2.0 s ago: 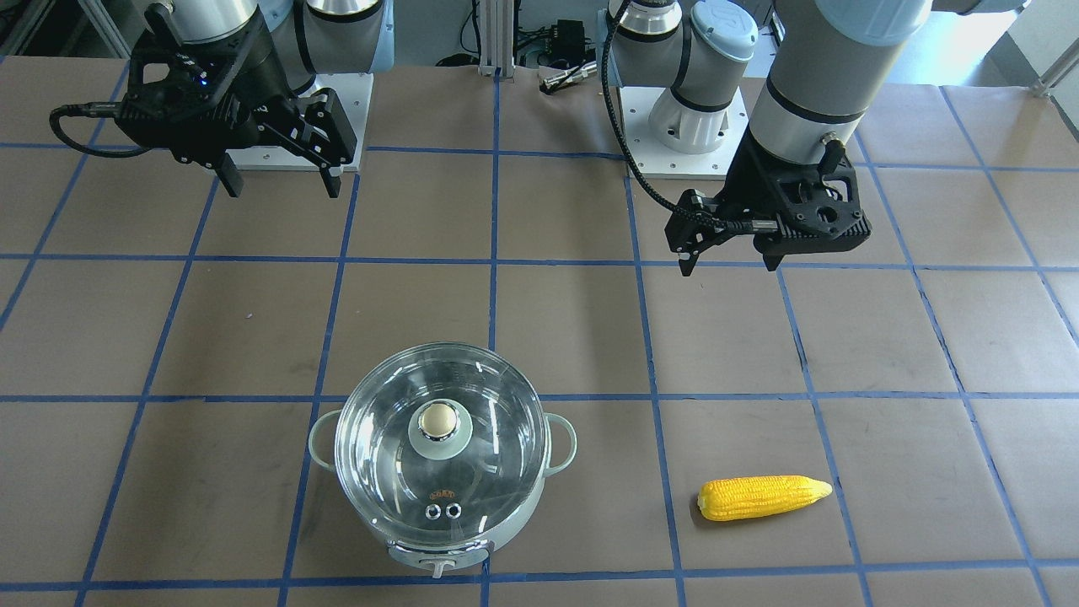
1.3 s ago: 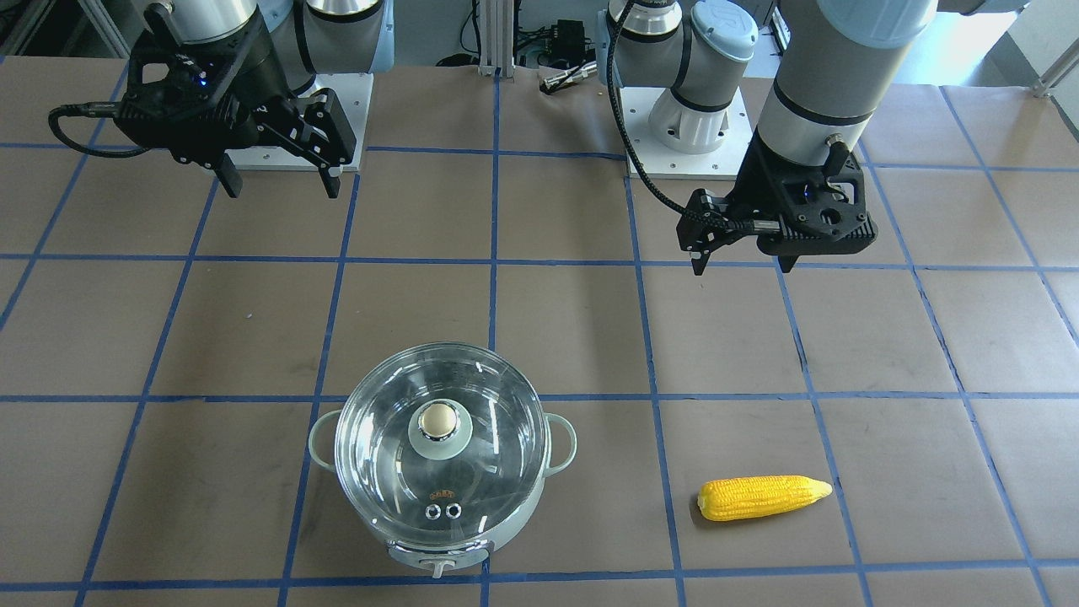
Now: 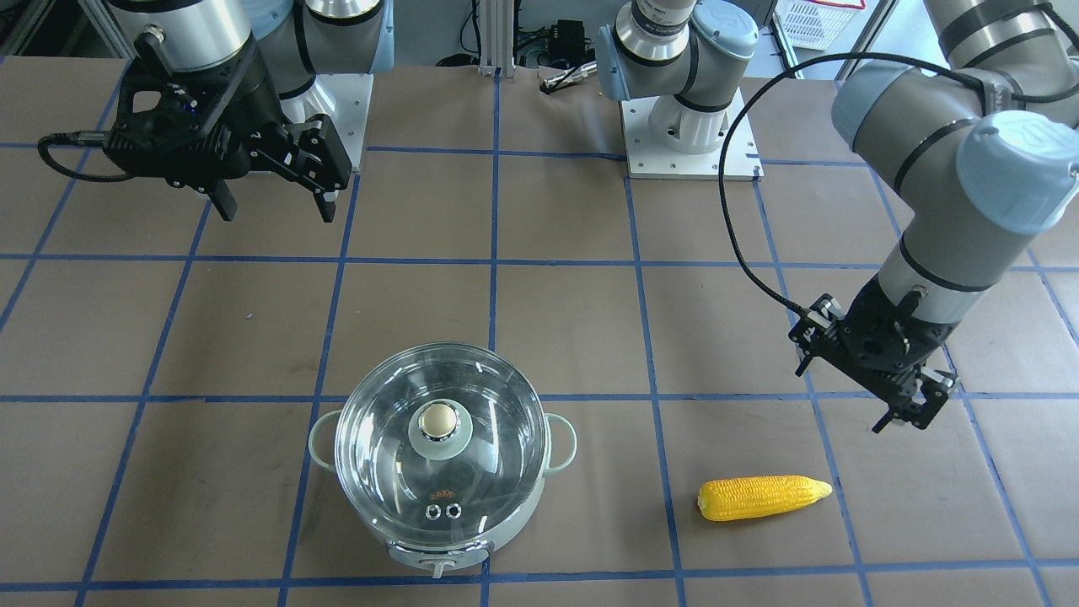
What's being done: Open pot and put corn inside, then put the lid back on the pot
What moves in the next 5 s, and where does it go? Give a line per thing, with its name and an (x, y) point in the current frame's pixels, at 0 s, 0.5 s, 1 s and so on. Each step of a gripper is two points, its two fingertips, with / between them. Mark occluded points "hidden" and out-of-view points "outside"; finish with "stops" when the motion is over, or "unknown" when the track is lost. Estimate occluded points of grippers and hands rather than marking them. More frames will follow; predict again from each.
glass pot lid: (440, 440) (440, 440) (440, 440) (440, 440) (440, 440) (437, 441) (428, 433) (364, 360) (307, 292) (270, 243) (270, 243)
yellow corn cob: (764, 497) (764, 497) (764, 497) (764, 497) (764, 498) (764, 500) (766, 501) (782, 487) (736, 457) (607, 409) (541, 397)
robot's left gripper: (875, 421)/(803, 372) (815, 477)/(767, 416) (787, 503)/(754, 438) (778, 525)/(750, 460) (778, 536)/(750, 471) (773, 537)/(746, 473) (767, 528)/(748, 483) (791, 512)/(776, 481) (755, 478)/(740, 449) (590, 429)/(580, 403) (499, 415)/(493, 390)
robot's right gripper: (330, 224)/(238, 221) (379, 354)/(291, 350) (466, 422)/(385, 418) (472, 431)/(397, 428) (474, 431)/(408, 431) (456, 435)/(414, 436) (453, 428)/(409, 429) (394, 344)/(344, 346) (302, 243)/(249, 244) (290, 222)/(238, 224) (291, 221)/(239, 224)

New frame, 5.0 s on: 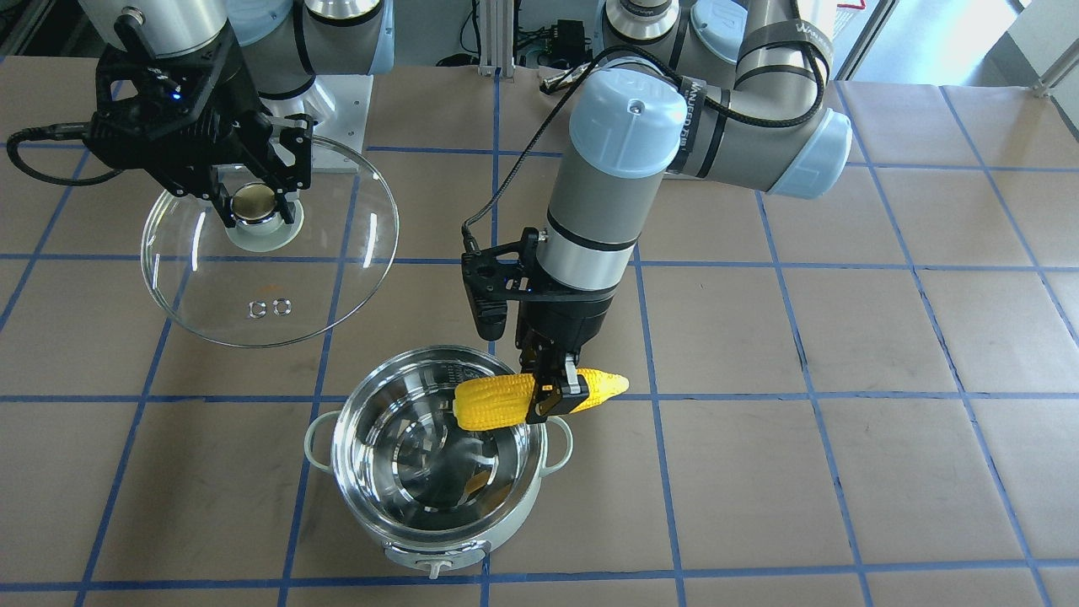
glass pot lid: (270, 243) (270, 243) (269, 243) (268, 243) (267, 243) (267, 243) (266, 244) (268, 252) (279, 293) (368, 377) (410, 412)
yellow corn cob: (538, 396) (458, 412) (451, 430) (443, 448) (439, 448) stops
robot's left gripper: (496, 414)/(490, 390) (449, 435)/(446, 410) (434, 444)/(432, 419) (439, 458)/(432, 419) (443, 461)/(426, 397) (492, 418)/(458, 353) (710, 411)/(636, 353) (830, 377)/(734, 346) (808, 323)/(721, 318) (774, 302)/(699, 307) (769, 294)/(695, 300)
robot's right gripper: (291, 221)/(239, 224) (291, 221)/(239, 224) (291, 221)/(239, 224) (290, 222)/(238, 225) (287, 221)/(234, 225) (286, 221)/(234, 224) (288, 222)/(236, 225) (288, 226)/(235, 230) (315, 286)/(262, 287) (405, 368)/(358, 368) (437, 411)/(394, 408)

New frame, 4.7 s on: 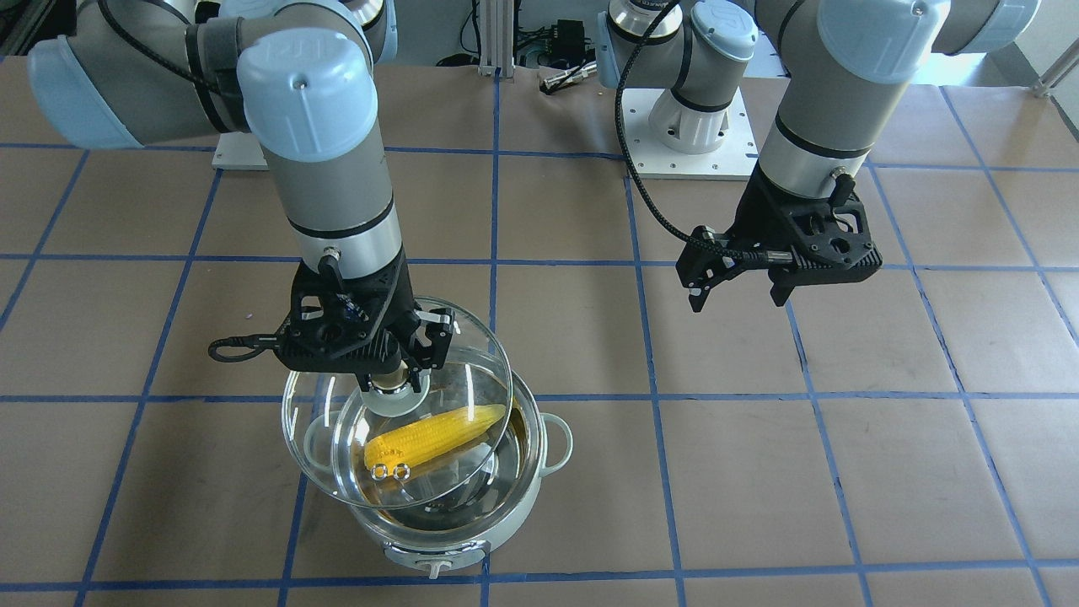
glass pot lid: (398, 405) (415, 415) (432, 425) (439, 431) (438, 433) stops
robot's left gripper: (771, 301)/(697, 307) (765, 280)/(692, 286) (759, 260)/(687, 268) (739, 265)/(667, 271) stops
robot's right gripper: (416, 388)/(371, 387) (445, 416)/(403, 413) (458, 424)/(416, 421) (458, 425)/(416, 422) (455, 428)/(413, 425) stops

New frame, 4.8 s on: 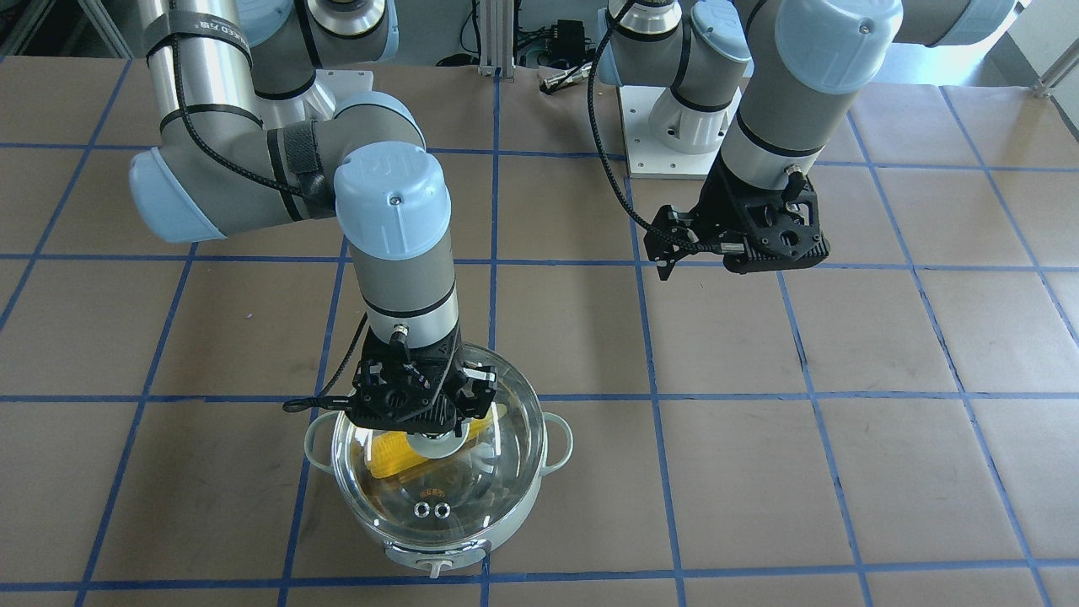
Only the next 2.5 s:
robot's right gripper: (457, 434)/(415, 431) (458, 435)/(416, 432) (461, 435)/(417, 432) (472, 418)/(390, 412) (367, 302)/(277, 297) (315, 230)/(223, 225)

